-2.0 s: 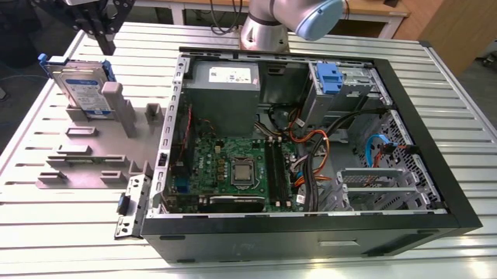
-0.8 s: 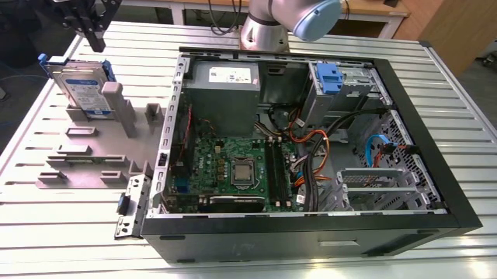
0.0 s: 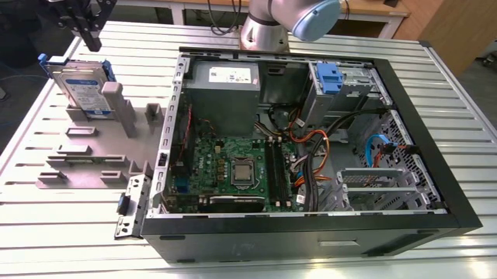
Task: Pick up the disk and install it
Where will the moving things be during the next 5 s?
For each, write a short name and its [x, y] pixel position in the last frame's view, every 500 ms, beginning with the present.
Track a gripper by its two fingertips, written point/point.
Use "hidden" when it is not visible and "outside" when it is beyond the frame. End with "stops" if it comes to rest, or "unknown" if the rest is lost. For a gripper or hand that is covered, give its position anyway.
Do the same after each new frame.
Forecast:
gripper: [99, 49]/[98, 49] [95, 49]/[95, 49] [89, 49]/[89, 49] [89, 49]/[89, 49] [89, 49]/[88, 49] [88, 49]/[88, 49] [87, 49]/[87, 49] [86, 49]/[86, 49] stops

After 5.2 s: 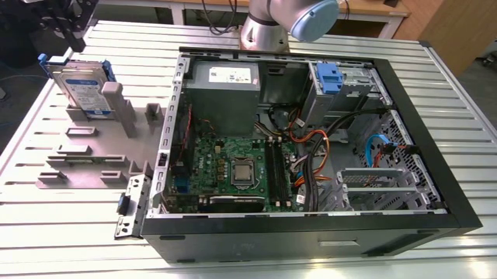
gripper: [83, 50]/[82, 50] [81, 50]/[81, 50] [79, 50]/[79, 50] [77, 51]/[77, 51] [74, 51]/[74, 51] [71, 51]/[70, 51] [68, 51]/[67, 51] [65, 51]/[64, 51] [62, 51]/[61, 51] stops

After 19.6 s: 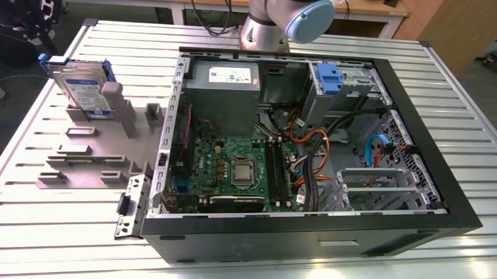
gripper: [54, 53]/[53, 54] [54, 54]/[53, 54] [54, 54]/[54, 54] [54, 54]/[54, 54] [54, 54]/[54, 54] [53, 54]/[51, 56] [57, 51]/[47, 59] [59, 48]/[44, 63] [60, 47]/[45, 65] [60, 49]/[47, 67] [59, 50]/[48, 68]

